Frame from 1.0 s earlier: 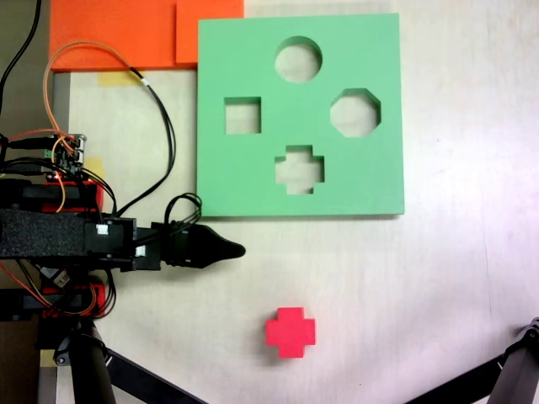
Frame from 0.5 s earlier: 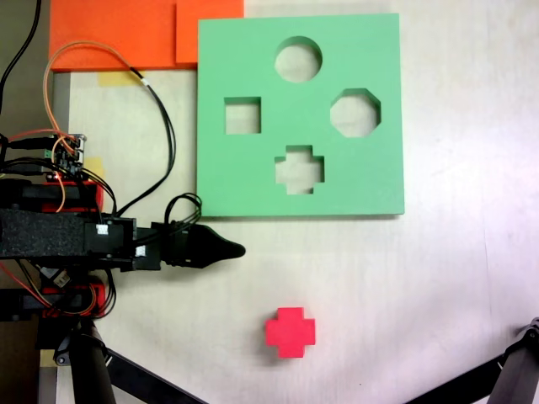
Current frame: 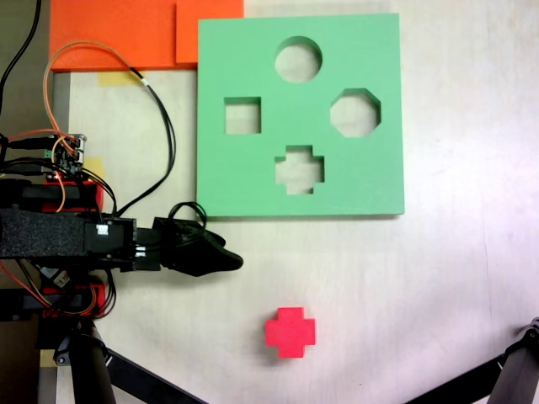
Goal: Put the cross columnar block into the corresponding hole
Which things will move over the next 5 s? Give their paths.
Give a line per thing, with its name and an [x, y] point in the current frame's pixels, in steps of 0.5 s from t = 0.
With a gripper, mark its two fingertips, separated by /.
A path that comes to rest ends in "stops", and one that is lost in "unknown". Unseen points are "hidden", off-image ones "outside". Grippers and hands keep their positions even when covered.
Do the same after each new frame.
red cross-shaped block: [291, 332] [291, 332] [291, 332] [291, 332] [291, 332] [292, 332] [295, 312] [297, 262] [299, 212] [298, 169] [295, 160]
gripper: [246, 256]/[225, 243] [231, 282]/[214, 248] [271, 305]/[255, 263] [298, 363]/[279, 288] [293, 380]/[280, 307] [297, 377]/[283, 311] [299, 365]/[288, 314] [302, 342]/[292, 293] [310, 243]/[292, 197] [309, 188]/[289, 144] [305, 184]/[286, 141]

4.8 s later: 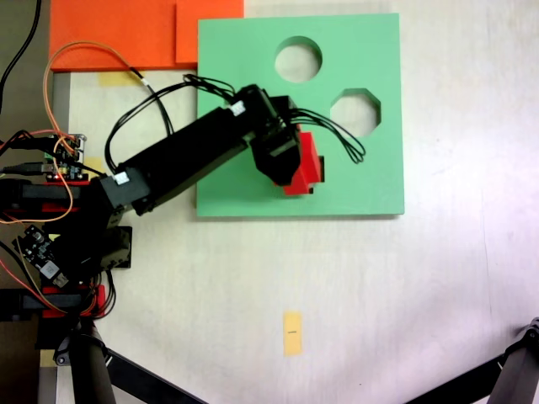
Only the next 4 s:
gripper: [306, 183]/[286, 140] [305, 181]/[286, 138] [306, 180]/[287, 138] [309, 186]/[288, 140] [316, 196]/[283, 126] [259, 212]/[238, 185] [304, 253]/[280, 234] [252, 238]/[231, 235] [248, 237]/[225, 236]

